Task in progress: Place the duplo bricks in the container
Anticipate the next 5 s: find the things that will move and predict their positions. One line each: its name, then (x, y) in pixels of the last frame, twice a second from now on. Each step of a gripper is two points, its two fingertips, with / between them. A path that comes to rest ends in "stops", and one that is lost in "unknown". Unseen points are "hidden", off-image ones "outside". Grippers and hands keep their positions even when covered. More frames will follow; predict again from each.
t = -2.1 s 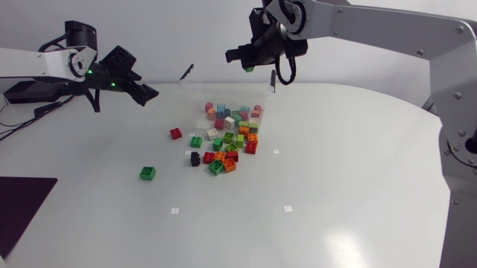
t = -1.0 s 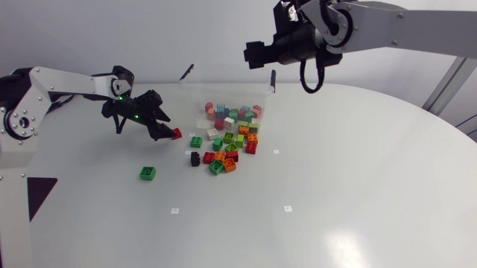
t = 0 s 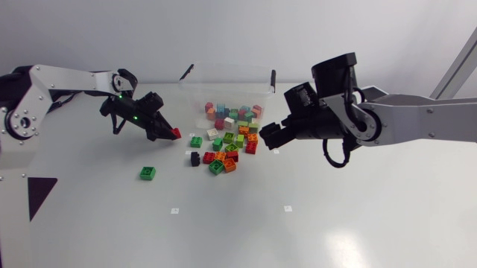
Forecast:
red duplo brick: (175, 133) (175, 99) (191, 104) (208, 108) (219, 114) stops
red duplo brick: (251, 147) (251, 147) (251, 147) (251, 147) (251, 147) (251, 147) (249, 148) (246, 149) (251, 153) (257, 141) (262, 118)
robot's left gripper: (175, 134)/(176, 139) (176, 101)/(177, 107) (204, 56)/(208, 61) (214, 59)/(220, 63) (215, 59)/(228, 65) (182, 67)/(202, 80) (148, 84)/(167, 103) (134, 116)/(149, 136) (133, 142)/(140, 166) (145, 160)/(141, 186) (152, 167)/(146, 190)
robot's right gripper: (258, 137)/(282, 127) (257, 157)/(276, 144) (257, 157)/(275, 143) (257, 157)/(276, 143) (257, 161)/(275, 146) (252, 159)/(267, 145) (246, 161)/(260, 148) (241, 160)/(250, 149) (246, 162)/(251, 156) (257, 153)/(263, 146) (260, 130)/(266, 123)

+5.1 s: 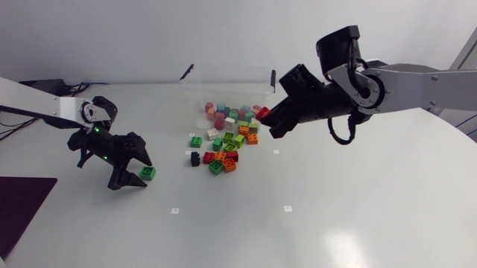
red duplo brick: (263, 114) (264, 85) (255, 75) (248, 81) (255, 99) (257, 103) (257, 103) (257, 103) hidden hidden hidden
green duplo brick: (148, 173) (149, 170) (152, 159) (171, 121) (195, 79) (208, 65) (218, 59) (247, 106) hidden hidden hidden
robot's left gripper: (153, 167)/(147, 189) (151, 173)/(148, 181) (154, 158)/(151, 167) (171, 122)/(171, 132) (194, 76)/(198, 83) (211, 58)/(216, 64) (213, 57)/(222, 64) (193, 55)/(213, 68) (157, 84)/(173, 107) (154, 112)/(164, 138) (144, 115)/(153, 142)
robot's right gripper: (261, 124)/(268, 118) (260, 94)/(268, 90) (252, 83)/(260, 80) (242, 80)/(252, 77) (243, 77)/(263, 71) (255, 104)/(276, 98) (252, 141)/(272, 131) (234, 167)/(252, 153) (231, 177)/(250, 165) (224, 174)/(243, 164) (218, 170)/(236, 160)

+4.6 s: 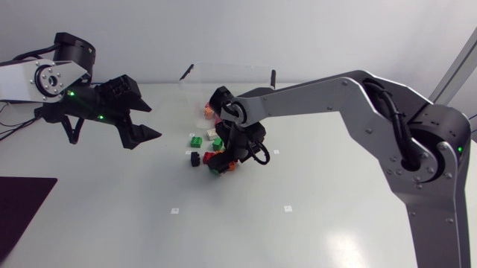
orange duplo brick: (230, 165) (239, 162) (248, 159) (258, 156) (262, 128) (257, 97) hidden hidden hidden (227, 112) (227, 112)
black duplo brick: (195, 159) (195, 159) (195, 159) (195, 159) (195, 160) (193, 159) (188, 147) (190, 126) (199, 98) (209, 69) (214, 67)
robot's left gripper: (152, 113)/(161, 140) (143, 114)/(152, 142) (157, 127)/(162, 154) (187, 155)/(187, 179) (199, 154)/(199, 174) (197, 165)/(197, 173) (191, 149)/(190, 158) (193, 125)/(194, 135) (202, 75)/(207, 82) (207, 66)/(214, 71) (210, 62)/(219, 66)
robot's right gripper: (223, 175)/(243, 164) (219, 170)/(236, 162) (237, 173)/(245, 169) (253, 163)/(262, 160) (259, 134)/(268, 131) (251, 99)/(260, 98) (242, 86)/(251, 85) (237, 81)/(248, 80) (240, 76)/(261, 73) (256, 103)/(282, 98) (249, 133)/(275, 125)

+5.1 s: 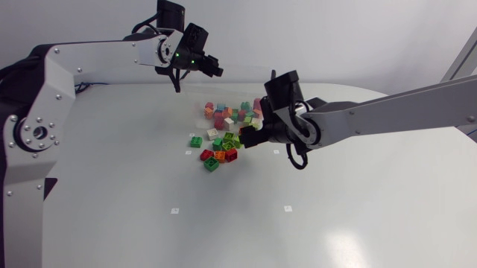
black duplo brick: (215, 66) (220, 99) (221, 105) stops
robot's left gripper: (210, 63)/(219, 68) (200, 65)/(221, 74) (162, 73)/(185, 85) (146, 92)/(169, 106) (145, 98)/(168, 112) (155, 117)/(174, 134) (178, 132)/(195, 145) (183, 143)/(203, 152) (190, 145)/(203, 150) (191, 145)/(201, 149) (183, 142)/(192, 146)
robot's right gripper: (247, 138)/(273, 131) (240, 147)/(265, 142) (242, 143)/(266, 139) (248, 147)/(271, 144) (245, 144)/(266, 141) (253, 141)/(263, 140) (268, 141)/(277, 140) (275, 122)/(285, 122) (280, 108)/(290, 107) (282, 93)/(292, 93) (271, 56)/(283, 57)

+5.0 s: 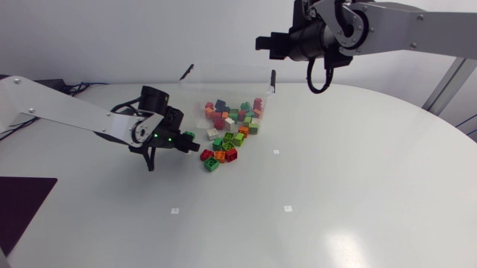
orange duplo brick: hidden (251, 74) (236, 122) (239, 123) (240, 124) hidden (240, 124) hidden hidden hidden (240, 124)
green duplo brick: (189, 137) (180, 104) (189, 65) (201, 67) (211, 88) (215, 117) stops
red duplo brick: (231, 155) (231, 155) (231, 155) (231, 155) (231, 155) (231, 155) (231, 155) (231, 155) (235, 155) (241, 155) (246, 156)
robot's left gripper: (183, 142)/(192, 146) (173, 109)/(183, 114) (183, 72)/(193, 77) (199, 72)/(208, 76) (200, 74)/(216, 80) (189, 78)/(208, 94) (185, 113)/(193, 136) (198, 142)/(198, 167) (204, 146)/(201, 170) (208, 147)/(203, 170) (208, 153)/(202, 169)
robot's right gripper: (271, 56)/(283, 57) (244, 76)/(254, 76) (235, 76)/(256, 75) (250, 83)/(275, 83) (249, 118)/(274, 115) (231, 147)/(252, 137) (225, 159)/(244, 147) (222, 160)/(238, 149) (227, 161)/(236, 153) (239, 162)/(245, 157) (245, 161)/(252, 155)

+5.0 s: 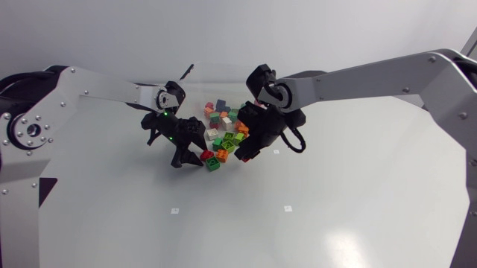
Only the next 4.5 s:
red duplo brick: (246, 156) (245, 127) (244, 99) (243, 88) (244, 101) (245, 111) stops
red duplo brick: (206, 156) (199, 152) (194, 138) (198, 110) (206, 83) (216, 64) (227, 117) stops
robot's left gripper: (208, 153)/(202, 169) (203, 161)/(200, 169) (191, 139)/(188, 148) (200, 103)/(202, 112) (207, 74)/(212, 81) (211, 67)/(217, 72) (206, 74)/(223, 88) (190, 113)/(210, 129) (202, 153)/(223, 166) (205, 166)/(222, 176)
robot's right gripper: (245, 161)/(252, 155) (243, 144)/(250, 139) (240, 95)/(249, 93) (238, 82)/(247, 81) (242, 77)/(259, 76) (248, 81)/(271, 80) (238, 119)/(261, 113) (239, 131)/(262, 124) (243, 133)/(266, 125) (245, 135)/(268, 127)

